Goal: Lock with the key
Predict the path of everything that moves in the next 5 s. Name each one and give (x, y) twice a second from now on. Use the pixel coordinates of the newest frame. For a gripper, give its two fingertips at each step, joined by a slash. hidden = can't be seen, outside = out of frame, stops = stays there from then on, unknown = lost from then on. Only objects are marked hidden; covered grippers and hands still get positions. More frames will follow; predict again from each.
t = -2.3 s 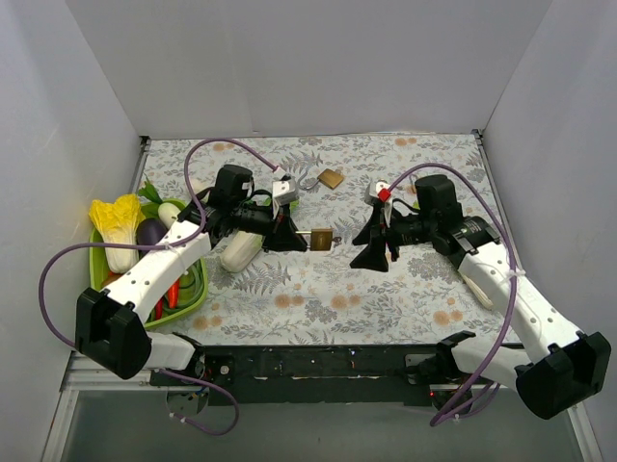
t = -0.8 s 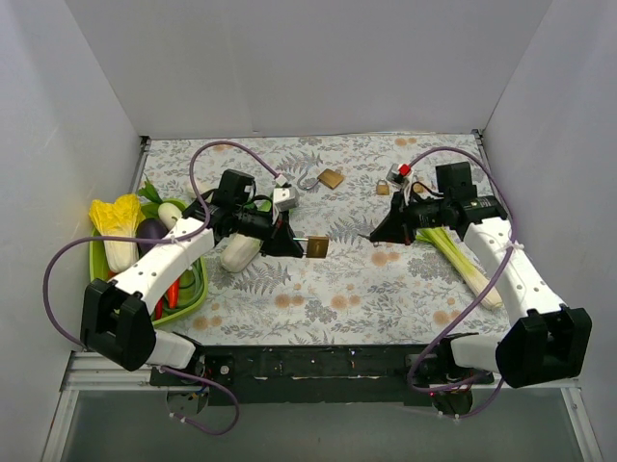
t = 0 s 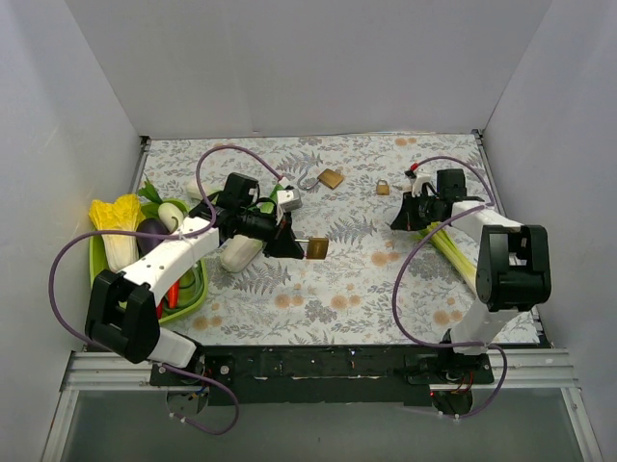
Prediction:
long-shackle brass padlock: (311, 247) (312, 247) (313, 248) (316, 254) (325, 260) (325, 260) hidden hidden (373, 230) (373, 226) (373, 224)
robot's left gripper: (303, 254)/(304, 255) (305, 253)/(305, 255) (305, 254)/(306, 256) (310, 263)/(311, 263) (319, 268)/(320, 268) (322, 266)/(322, 266) (322, 265)/(323, 264) (298, 230)/(310, 229) (285, 219)/(301, 215) stops
robot's right gripper: (392, 226)/(392, 226) (391, 223)/(391, 223) (388, 214)/(398, 211) (357, 212)/(372, 185) (329, 276)/(329, 240) (327, 275)/(328, 241) (326, 269)/(327, 245) (347, 255)/(355, 237) (362, 236)/(381, 231) (364, 227)/(383, 226) (365, 227)/(384, 227)

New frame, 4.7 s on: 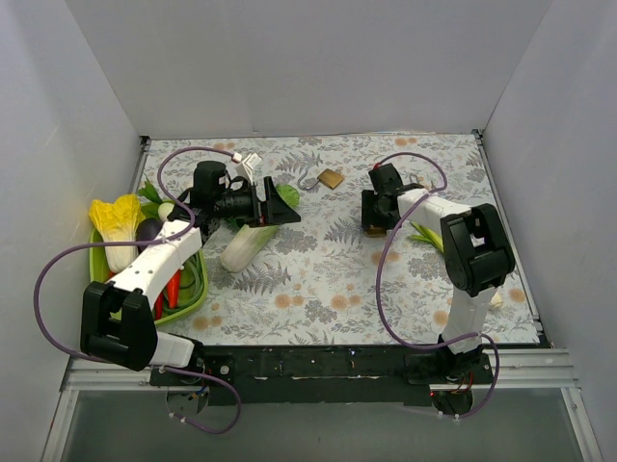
wide brass padlock: (325, 179) (325, 179) (325, 179) (325, 179) (325, 179) hidden hidden (334, 191) (335, 211) (337, 245) (337, 259)
silver key of wide padlock: hidden hidden hidden hidden hidden hidden hidden hidden (353, 221) (355, 245) hidden
robot's left gripper: (284, 221)/(300, 217) (283, 221)/(300, 218) (279, 187)/(302, 188) (298, 176)/(322, 183) (313, 179)/(336, 189) (320, 175)/(340, 186) (324, 178)/(339, 189) (335, 188)/(349, 199) (339, 202)/(349, 219) (342, 239)/(342, 264) (347, 246)/(345, 272)
robot's right gripper: (366, 227)/(384, 227) (364, 226)/(384, 227) (356, 215)/(383, 215) (357, 187)/(385, 179) (366, 203)/(392, 195) (374, 201)/(400, 194) (377, 202)/(403, 196) (380, 201)/(405, 195) (401, 194)/(421, 192) (371, 230)/(380, 227) (350, 259)/(353, 255)

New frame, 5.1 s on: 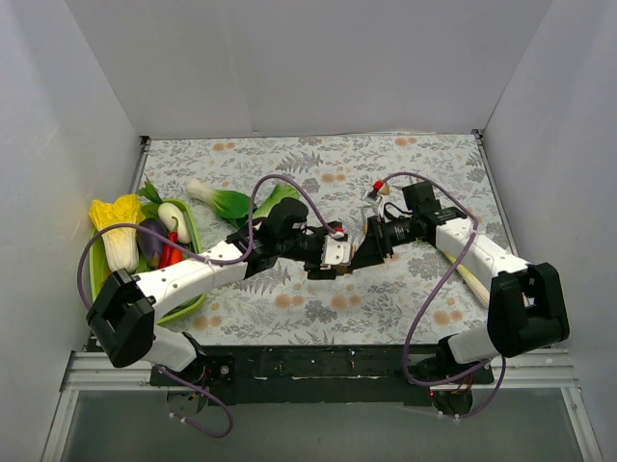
wide brass padlock: (337, 260) (338, 262) (340, 260) (347, 246) (347, 246) (344, 251) (342, 254) (343, 258) (343, 259) (340, 259) (337, 259)
robot's left gripper: (347, 246)/(344, 273) (349, 249)/(346, 276) (339, 241)/(341, 272) (296, 224)/(304, 258) (313, 236)/(315, 270) (313, 228)/(318, 263) (321, 253)/(322, 265) (320, 259)/(320, 273) (321, 264)/(321, 268) stops
robot's right gripper: (347, 265)/(350, 261) (340, 267)/(342, 265) (342, 265)/(342, 264) (353, 252)/(354, 247) (348, 260)/(348, 254) (346, 262)/(346, 256) (345, 261)/(344, 255) (346, 263)/(345, 256) (346, 264)/(345, 258) (343, 266)/(343, 260) (338, 264)/(337, 258)

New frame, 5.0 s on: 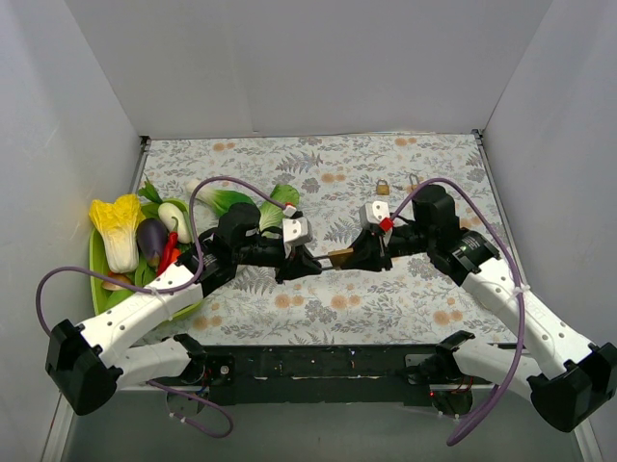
wide brass padlock: (336, 259) (336, 261) (330, 269) (326, 267) (304, 260) (302, 257) (306, 251) (307, 251) (307, 252) (300, 241) (291, 224)
silver key of wide padlock: hidden hidden hidden hidden hidden (318, 267) (323, 262) (324, 264) (323, 266) (329, 274) (349, 246)
robot's left gripper: (323, 267)/(324, 271) (324, 269)/(325, 273) (325, 280)/(326, 284) (322, 275)/(322, 279) (307, 254)/(308, 258) (300, 247)/(301, 249) (304, 238)/(304, 239) (304, 240)/(304, 241) (304, 240)/(304, 241) (299, 234)/(299, 235) (287, 214)/(288, 215)
robot's right gripper: (338, 265)/(337, 258) (335, 267)/(335, 261) (329, 275)/(328, 269) (333, 272)/(332, 266) (342, 273)/(341, 252) (345, 269)/(345, 251) (340, 266)/(339, 258) (330, 267)/(328, 261) (325, 265)/(325, 265) (332, 273)/(332, 273) (352, 250)/(352, 250)

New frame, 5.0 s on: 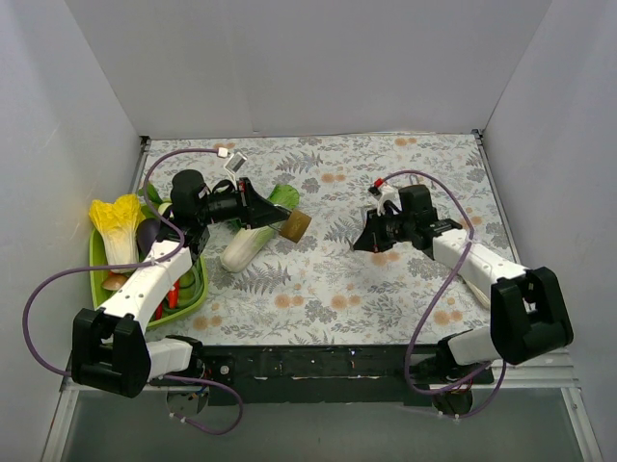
wide brass padlock: (290, 223) (290, 222) (290, 223) (289, 227) (288, 239) (288, 243) (288, 243) (290, 242) (316, 241) (332, 233) (325, 230)
robot's left gripper: (287, 213)/(288, 213) (286, 211)/(287, 212) (286, 213)/(287, 213) (286, 217)/(287, 218) (285, 229)/(286, 229) (285, 235)/(286, 234) (287, 231)/(287, 231) (287, 230)/(287, 230) (254, 193)/(268, 181) (248, 201)/(265, 185) (248, 204)/(265, 188)
robot's right gripper: (354, 246)/(354, 246) (356, 237)/(356, 237) (350, 233)/(350, 233) (348, 231)/(357, 231) (328, 220)/(347, 208) (301, 252)/(311, 225) (284, 258)/(295, 230) (285, 254)/(293, 233) (320, 242)/(336, 229) (325, 239)/(345, 234) (317, 236)/(338, 235)

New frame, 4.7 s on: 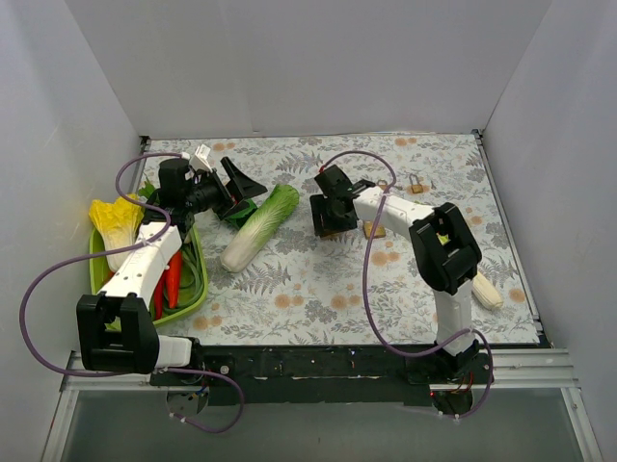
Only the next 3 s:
robot's left gripper: (248, 204)/(265, 188) (248, 204)/(265, 188) (248, 205)/(265, 189) (248, 206)/(265, 190) (242, 193)/(263, 182) (225, 176)/(253, 174) (233, 222)/(263, 227)
robot's right gripper: (319, 233)/(339, 230) (316, 236)/(337, 236) (316, 235)/(337, 236) (310, 233)/(337, 234) (312, 215)/(340, 215) (379, 169)/(410, 158) (410, 237)/(440, 223)

